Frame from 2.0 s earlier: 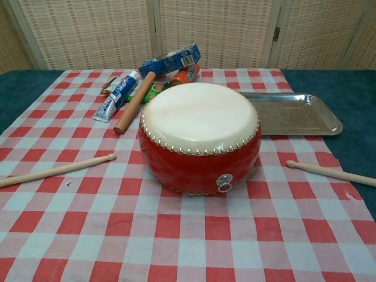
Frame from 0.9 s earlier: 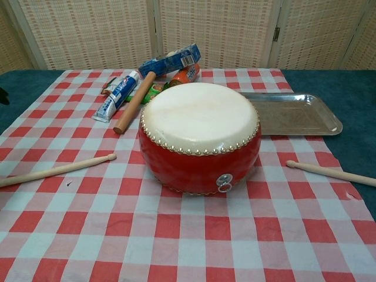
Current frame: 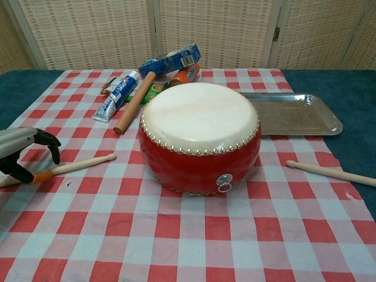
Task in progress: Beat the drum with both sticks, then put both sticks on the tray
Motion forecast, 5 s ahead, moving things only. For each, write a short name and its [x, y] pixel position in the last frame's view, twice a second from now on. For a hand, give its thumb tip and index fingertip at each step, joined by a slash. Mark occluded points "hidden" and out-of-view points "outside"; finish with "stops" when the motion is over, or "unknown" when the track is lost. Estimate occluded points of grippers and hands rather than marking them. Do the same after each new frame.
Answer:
wooden drumstick: [53, 172] [53, 175] [50, 163] [32, 125] [10, 119] [11, 129] [8, 138] [2, 150] [1, 156] [0, 164] [0, 164]
left robot hand: [51, 174]/[57, 163] [57, 179]/[60, 169] [53, 167]/[55, 157] [31, 131]/[41, 124] [8, 115]/[24, 119] [11, 118]/[25, 115] [11, 113]/[16, 112] [12, 129]/[15, 131] [17, 143]/[16, 145] [23, 153]/[20, 157] [31, 158]/[26, 166]

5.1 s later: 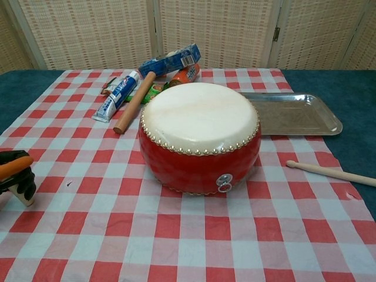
wooden drumstick: [0, 164] [0, 163] [0, 160] [12, 150] [4, 157] [0, 114] [0, 118] [0, 118] [0, 113] [0, 106] [0, 106]
wooden drumstick: [348, 176] [348, 176] [348, 176] [348, 176] [348, 176] [348, 176] [348, 176] [348, 176] [350, 170] [354, 133] [354, 112]
left robot hand: [32, 159]/[27, 168] [46, 173]/[32, 166] [42, 168]/[31, 165] [44, 169]/[34, 165] [31, 169]/[21, 160] outside outside outside outside outside outside
right robot hand: outside outside outside outside outside outside [342, 173]/[333, 157] [324, 176]/[320, 165] [322, 172]/[318, 163] [346, 121]/[341, 111] [362, 93]/[353, 86]

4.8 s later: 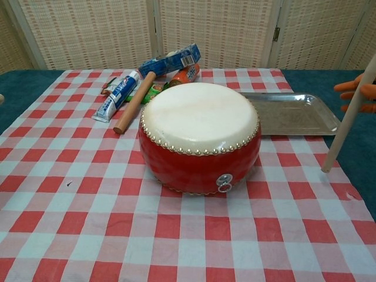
wooden drumstick: [0, 104] [0, 108] [0, 114] [0, 117] [0, 120] [0, 122] [0, 123] [0, 121] [0, 96] [27, 66] [79, 66]
wooden drumstick: [353, 109] [355, 115] [354, 115] [375, 134] [375, 144] [375, 154] [367, 148] [367, 128] [360, 93] [324, 66] [292, 62]
left robot hand: outside outside outside outside outside outside outside outside [8, 89]/[0, 81] [36, 80]/[26, 73] [80, 77]/[73, 70]
right robot hand: [361, 89]/[355, 80] [363, 98]/[349, 93] [375, 94]/[346, 90] [375, 99]/[363, 98] [374, 118]/[361, 119] [356, 141]/[357, 149] [337, 155]/[348, 156] [335, 145]/[349, 143] [335, 121]/[348, 115] [324, 102]/[330, 89] [310, 91]/[311, 76]

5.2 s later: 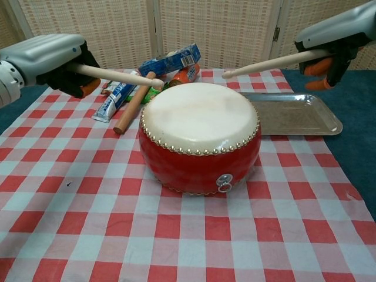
wooden drumstick: [105, 73] [116, 80] [122, 88] [122, 100] [119, 87] [119, 97] [119, 93] [92, 66] [63, 60] [50, 50] [47, 47]
wooden drumstick: [285, 61] [279, 91] [273, 87] [268, 58] [265, 61] [269, 72] [266, 61] [280, 69] [305, 68] [285, 100] [285, 122]
left robot hand: [99, 81]/[94, 73] [107, 89]/[103, 81] [111, 94]/[109, 86] [112, 108]/[109, 100] [109, 93]/[105, 85] [108, 102]/[106, 94] [109, 101]/[105, 92] [86, 75]/[80, 67] [61, 72]/[55, 64] [51, 63]/[43, 56] [49, 61]/[41, 53]
right robot hand: [306, 86]/[306, 72] [301, 111]/[300, 98] [294, 107]/[293, 94] [288, 84]/[289, 69] [281, 87]/[283, 73] [288, 96]/[289, 83] [283, 88]/[285, 74] [296, 92]/[297, 80] [318, 89]/[320, 77] [302, 112]/[301, 100] [303, 113]/[289, 97]

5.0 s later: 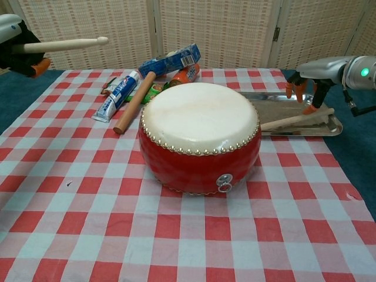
wooden drumstick: [47, 47] [57, 43] [85, 40] [117, 40] [142, 47] [152, 48] [158, 48] [161, 48] [162, 48] [164, 46] [165, 40]
left robot hand: [49, 61]/[41, 53] [57, 56]/[50, 49] [81, 52]/[74, 44] [107, 49]/[102, 41] [127, 54]/[124, 44] [136, 54]/[133, 44] [140, 53]/[139, 43] [140, 54]/[140, 43] [140, 55]/[140, 44] [142, 55]/[140, 46] [144, 54]/[139, 48]
right robot hand: [303, 113]/[289, 97] [304, 91]/[284, 65] [291, 56]/[274, 33] [246, 42]/[236, 22] [190, 54]/[185, 35] [170, 61]/[170, 44] [162, 63]/[165, 46] [159, 61]/[164, 45] [159, 62]/[166, 45] [161, 60]/[167, 43] [162, 55]/[169, 37]

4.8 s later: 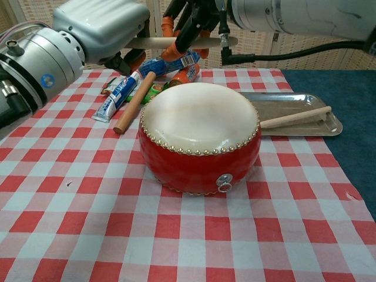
wooden drumstick: [166, 43] [164, 36] [171, 32] [186, 32] [207, 25] [275, 31] [305, 65] [310, 94] [295, 101] [285, 101] [284, 100]
left robot hand: [145, 54]/[139, 48] [144, 53]/[139, 47] [137, 52]/[130, 49] [128, 59]/[120, 52] [118, 59]/[127, 13] [84, 53]/[82, 1] [62, 51]/[60, 0] [51, 52]/[52, 0] [46, 53]/[47, 0] [39, 51]/[34, 0] [12, 50]/[6, 0]
right robot hand: [162, 58]/[168, 40] [161, 51]/[170, 32] [173, 44]/[183, 26] [194, 44]/[203, 26] [213, 38]/[223, 20] [274, 44]/[284, 27] [303, 75]/[310, 62] [312, 99]/[316, 89] [305, 104]/[303, 91] [305, 92]/[295, 72] [354, 43]/[347, 24]

